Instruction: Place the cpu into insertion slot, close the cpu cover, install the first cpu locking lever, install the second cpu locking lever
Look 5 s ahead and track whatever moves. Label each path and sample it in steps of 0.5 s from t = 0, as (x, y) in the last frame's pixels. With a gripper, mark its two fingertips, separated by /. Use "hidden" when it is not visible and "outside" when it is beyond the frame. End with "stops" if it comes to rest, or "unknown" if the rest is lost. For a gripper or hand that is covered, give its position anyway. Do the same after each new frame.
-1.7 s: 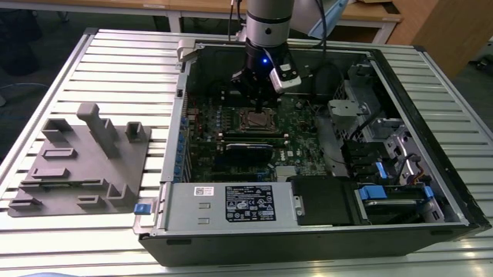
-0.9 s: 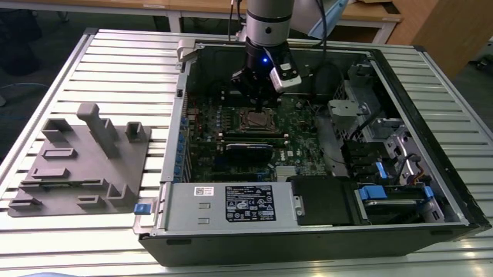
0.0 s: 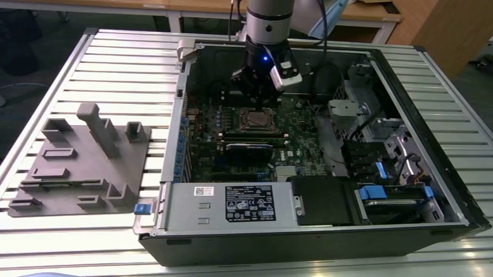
gripper: (259, 109)/(259, 109) (259, 109)/(259, 109) (260, 111)/(259, 111) (260, 114)/(260, 113) (260, 116)/(260, 116) (260, 118)/(260, 118) (261, 119)/(260, 119) (261, 121)/(260, 121) stops

